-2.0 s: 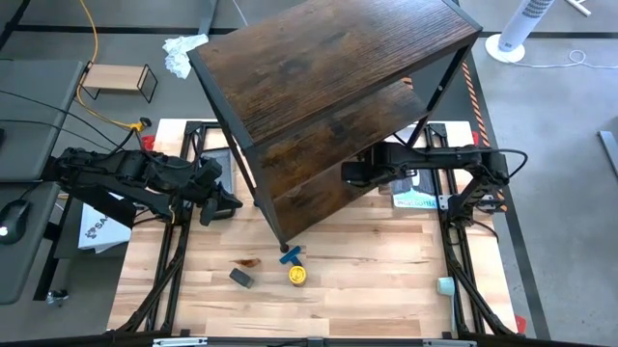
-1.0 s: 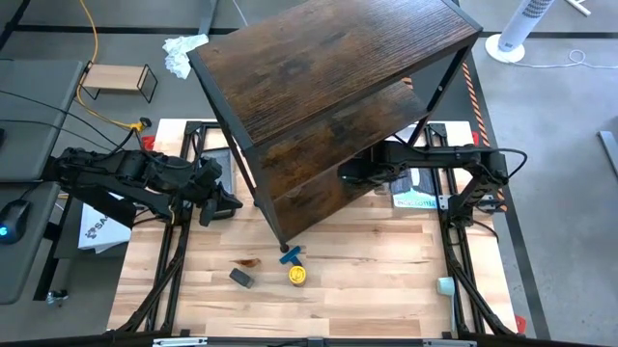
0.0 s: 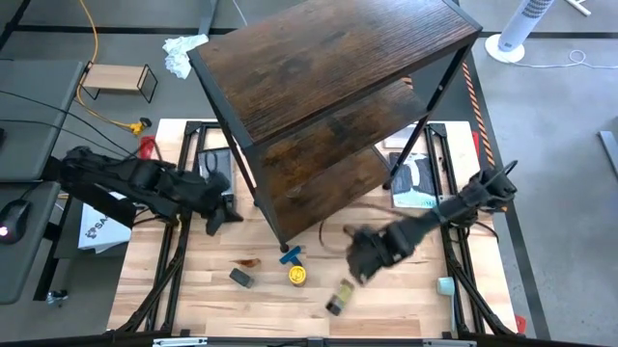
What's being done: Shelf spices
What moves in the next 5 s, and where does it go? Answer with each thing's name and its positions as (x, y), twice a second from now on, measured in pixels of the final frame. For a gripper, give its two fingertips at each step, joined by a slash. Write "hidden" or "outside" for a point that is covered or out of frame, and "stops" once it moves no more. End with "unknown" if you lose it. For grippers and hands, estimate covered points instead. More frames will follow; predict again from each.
spice jar with black lid: (340, 297) (375, 321) hidden hidden hidden hidden (347, 270) stops
robot's left gripper: (243, 220)/(243, 220) (251, 267)/(251, 267) (250, 292)/(250, 292) (234, 308)/(234, 308) (264, 265)/(264, 265) (268, 221)/(269, 231) (248, 178)/(251, 181) (215, 135)/(215, 135) (220, 142)/(220, 142) (224, 151)/(224, 151) (223, 155)/(223, 155)
robot's right gripper: (365, 271)/(378, 259) (390, 335)/(406, 330) (363, 332)/(378, 328) (347, 334)/(359, 325) (315, 279)/(329, 269) (340, 263)/(355, 250) (352, 252)/(367, 240) (338, 240)/(354, 230) (303, 187)/(319, 176) (303, 194)/(313, 179) (288, 190)/(301, 173)

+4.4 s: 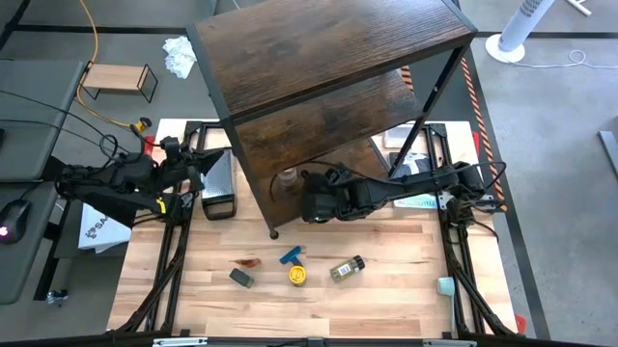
brown paper cup: (288, 180) hidden hidden hidden hidden hidden (386, 255) (386, 259) (386, 263) (386, 263) hidden
robot's left gripper: (224, 151)/(224, 151) (224, 153)/(224, 153) (211, 155)/(211, 155) (209, 156)/(209, 156) (209, 156)/(209, 156) (211, 167)/(211, 167) (230, 183)/(230, 183) (245, 188)/(245, 188) (245, 188)/(245, 188) (243, 190)/(243, 190) (238, 209)/(238, 209)
robot's right gripper: (305, 191)/(317, 176) (287, 194)/(299, 176) (284, 184)/(301, 169) (278, 169)/(297, 157) (273, 165)/(290, 151) (290, 178)/(301, 164) (364, 243)/(377, 228) (376, 255)/(390, 244) (383, 270)/(394, 250) (362, 293)/(359, 267) (349, 285)/(341, 263)

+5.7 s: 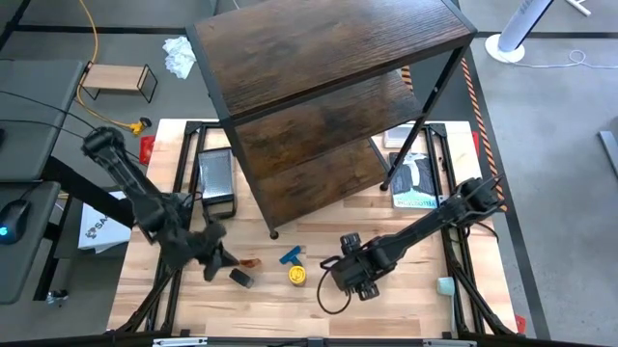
spice jar with black lid: hidden hidden hidden (307, 223) (299, 210) (292, 212) (285, 216) (278, 221) (266, 222) (256, 212) (261, 206)
robot's left gripper: (238, 264)/(238, 264) (250, 287)/(250, 287) (257, 259)/(257, 260) (274, 210)/(271, 228) (285, 192)/(284, 216) (289, 196)/(285, 221) (291, 203)/(286, 229) (290, 209)/(289, 220) (270, 209)/(268, 217) (249, 203)/(244, 211) (258, 197)/(254, 205)
robot's right gripper: (353, 280)/(346, 259) (356, 276)/(351, 257) (343, 264)/(340, 251) (305, 228)/(306, 212) (300, 221)/(301, 202) (294, 226)/(295, 207) (286, 228)/(287, 210) (289, 234)/(290, 211) (319, 233)/(327, 210) (285, 242)/(291, 217) (287, 233)/(292, 210)

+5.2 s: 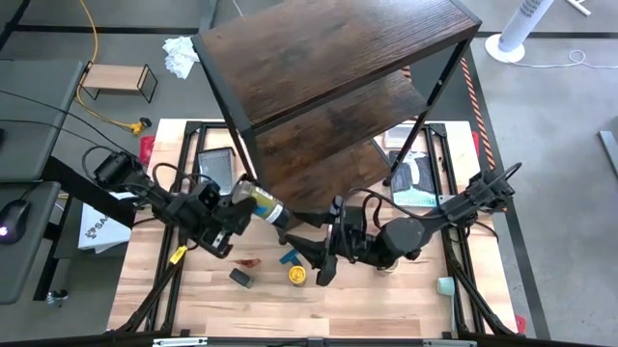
spice jar with black lid: (263, 203) (268, 206) (267, 209) (266, 206) (266, 199) (267, 194) (271, 189) (272, 192) (284, 211) (324, 261) hidden
robot's left gripper: (261, 192)/(257, 199) (272, 196)/(268, 203) (270, 192)/(266, 200) (269, 189)/(265, 196) (265, 184)/(261, 190) (270, 176)/(266, 183) (277, 173)/(273, 180) (277, 173)/(274, 180) (270, 186)/(252, 207) (231, 203)/(207, 227) (239, 198)/(223, 223)
robot's right gripper: (285, 233)/(291, 210) (282, 225)/(289, 202) (286, 216)/(287, 209) (291, 218)/(292, 212) (294, 224)/(300, 207) (287, 221)/(291, 202) (282, 216)/(283, 198) (282, 215)/(284, 200) (292, 224)/(292, 207) (365, 288)/(364, 273) (439, 297)/(445, 284)

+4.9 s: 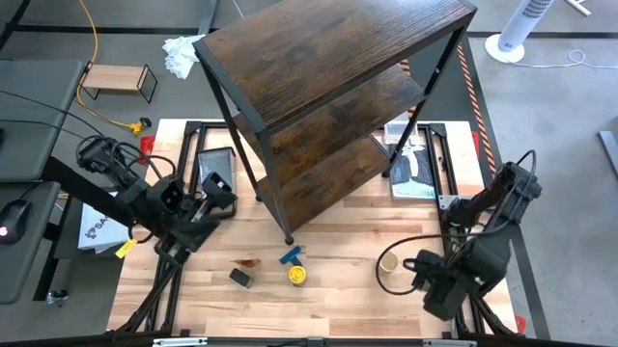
wooden three-tier shelf: (329, 104) (329, 104) (329, 104) (329, 104) (329, 104) (329, 104) (320, 98) (306, 91) (295, 88) stops
robot's left gripper: (236, 197)/(219, 222) (241, 200)/(226, 225) (234, 212)/(217, 238) (232, 215)/(216, 242) (268, 267)/(268, 268) (293, 224)/(293, 224) (277, 200)/(277, 200) (241, 158)/(241, 158) (225, 149)/(225, 149) (227, 163)/(227, 163) (227, 256)/(227, 256)
robot's right gripper: (438, 295)/(443, 282) (420, 305)/(425, 292) (409, 313)/(413, 299) (411, 321)/(417, 293) (384, 290)/(399, 267) (357, 268)/(377, 249) (351, 273)/(369, 254) (340, 276)/(358, 257) (339, 276)/(356, 258) (335, 275)/(353, 256) (333, 276)/(350, 255)

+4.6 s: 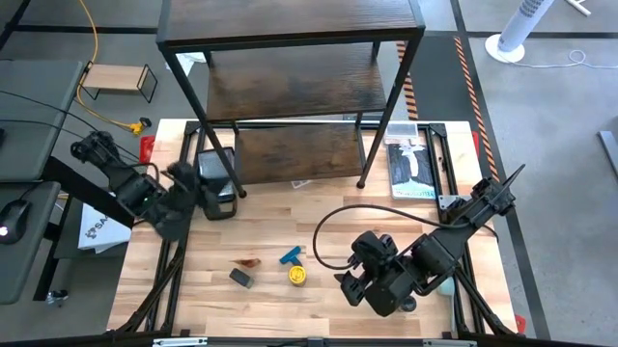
robot's left gripper: (231, 176)/(231, 176) (225, 266)/(225, 266) (218, 270)/(218, 270) (241, 245)/(241, 245) (273, 203)/(273, 204) (263, 202)/(265, 209) (259, 202)/(260, 219) (242, 189)/(246, 206) (233, 214)/(238, 228) (233, 218)/(234, 235) (233, 217)/(234, 235)
robot's right gripper: (335, 275)/(352, 256) (331, 276)/(348, 256) (325, 275)/(342, 256) (321, 271)/(333, 247) (302, 222)/(308, 197) (303, 233)/(309, 210) (340, 236)/(348, 212) (376, 241)/(386, 219) (378, 235)/(393, 219) (369, 235)/(380, 216) (366, 236)/(377, 216)

